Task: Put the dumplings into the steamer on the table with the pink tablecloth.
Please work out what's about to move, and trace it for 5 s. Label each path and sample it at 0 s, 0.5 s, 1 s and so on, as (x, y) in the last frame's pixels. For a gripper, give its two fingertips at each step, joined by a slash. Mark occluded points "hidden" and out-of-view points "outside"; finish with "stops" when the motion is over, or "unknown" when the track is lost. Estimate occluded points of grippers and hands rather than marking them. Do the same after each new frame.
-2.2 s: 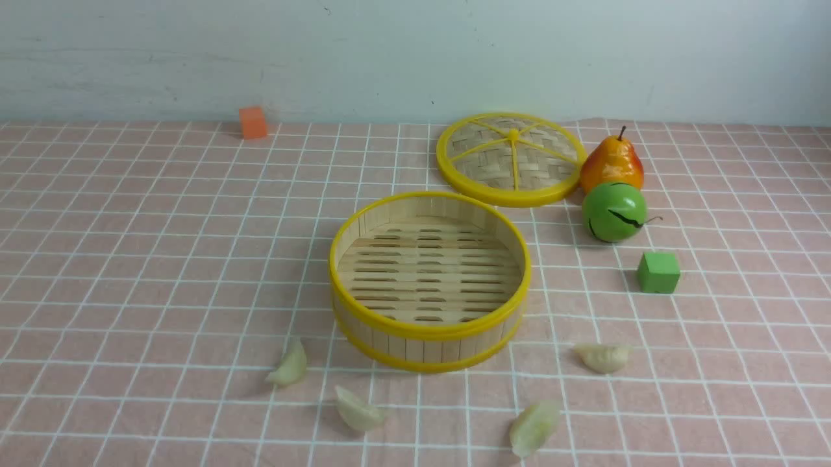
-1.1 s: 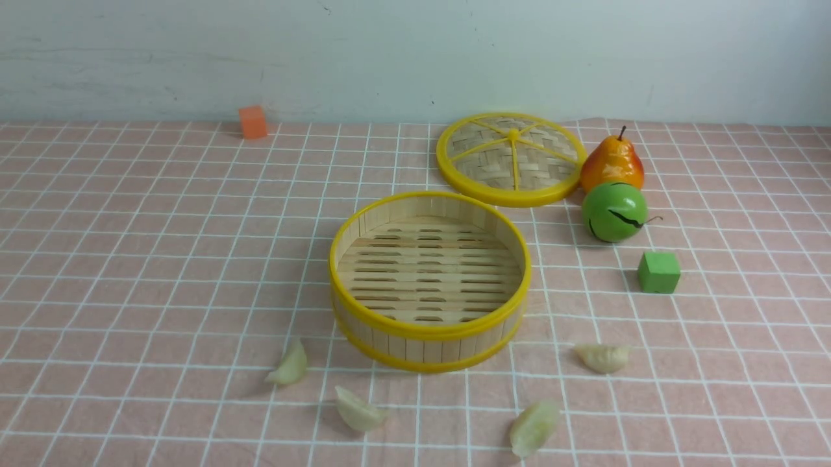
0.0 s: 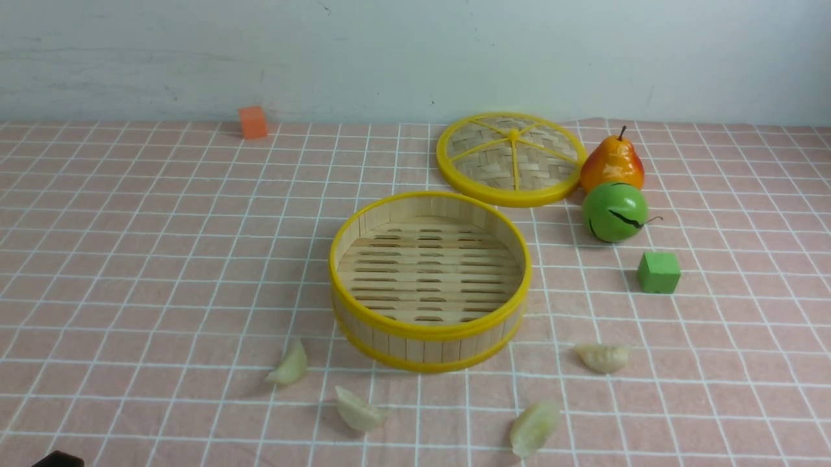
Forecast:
pale green dumpling: (290, 365) (290, 365) (290, 365) (290, 365) (290, 365) (319, 334) (357, 296) (386, 266) stops
robot's left gripper: outside (45, 444)/(43, 425) (36, 394)/(37, 394) (201, 372)/(244, 383) (266, 354)/(318, 370) (276, 334)/(300, 340) (388, 221)/(411, 222) (361, 253)/(406, 261) (401, 262)/(448, 297) (344, 396)/(361, 454) (361, 396)/(377, 438)
robot's right gripper: outside outside (809, 356)/(809, 356) outside outside outside outside outside outside outside outside

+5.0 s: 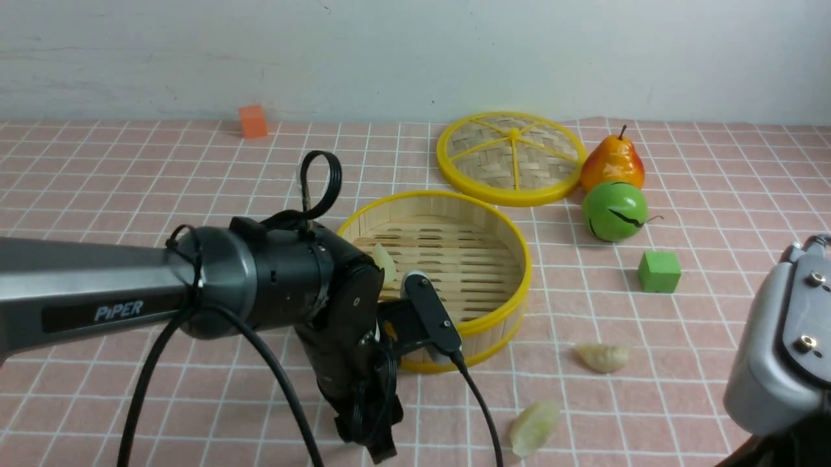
pale white dumpling: hidden hidden (426, 272) (417, 279) (415, 288) (414, 297) (413, 307) stops
pale green dumpling: (534, 427) (534, 427) (534, 427) (534, 427) (536, 423) (539, 419) (542, 415) (473, 302) (471, 274) (476, 282) (476, 284)
robot's left gripper: (361, 396)/(377, 438) (354, 396)/(367, 416) (444, 262)/(465, 271) (416, 270)/(447, 280) (361, 121)/(406, 133) (212, 165)/(212, 165) (59, 352)/(59, 353) (42, 361)/(42, 361) (37, 372)/(37, 372) (37, 372)/(37, 372) (51, 384)/(51, 384)
robot's right gripper: outside outside outside outside (591, 425)/(639, 398) (501, 443)/(557, 430) (514, 422)/(545, 410) (447, 262)/(476, 247) (451, 280)/(488, 266) (567, 281)/(616, 253) (593, 356)/(626, 318)

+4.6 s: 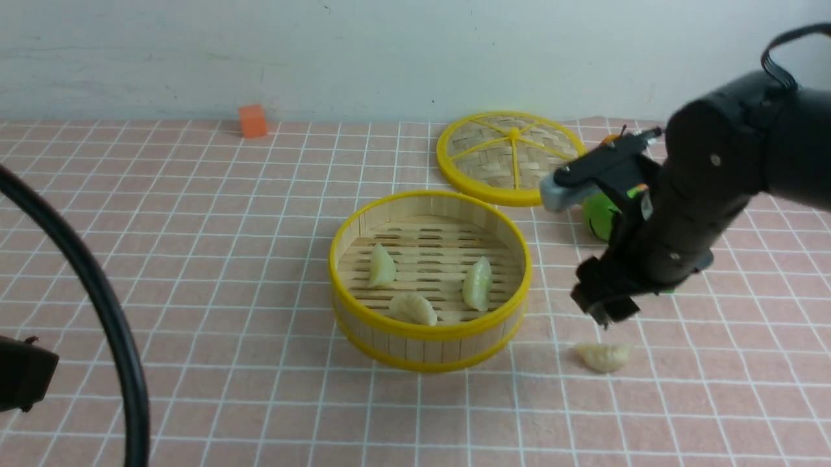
pale beige dumpling: (602, 357) (605, 358) (608, 359) hidden hidden hidden (428, 272) stops
robot's left gripper: (37, 372)/(37, 372) (61, 393)/(61, 394) (73, 405)/(74, 405) (56, 369)/(59, 370) (37, 452)/(40, 454) outside outside stops
robot's right gripper: (592, 313)/(641, 284) (590, 367)/(621, 329) (600, 358)/(610, 345) (430, 248)/(444, 241) (410, 272)/(439, 259) (485, 149)/(488, 147) (688, 216)/(689, 216) (777, 336)/(779, 335) (796, 342)/(796, 342) outside outside

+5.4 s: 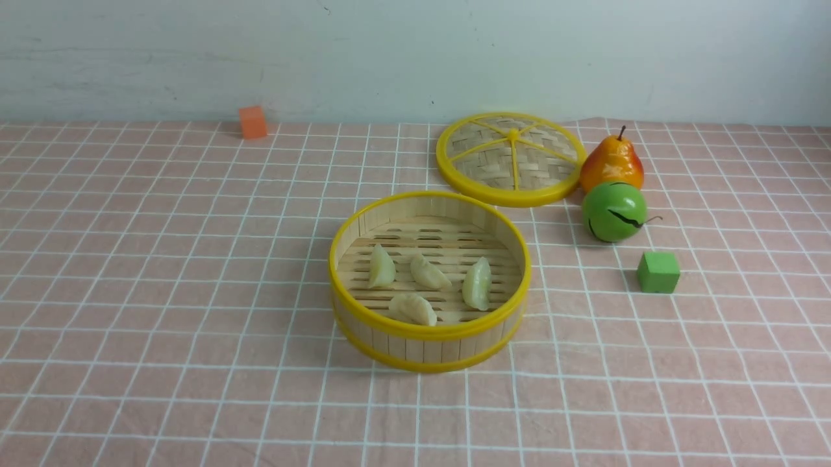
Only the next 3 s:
robot's left gripper: outside outside (23, 420)/(23, 420) outside outside stops

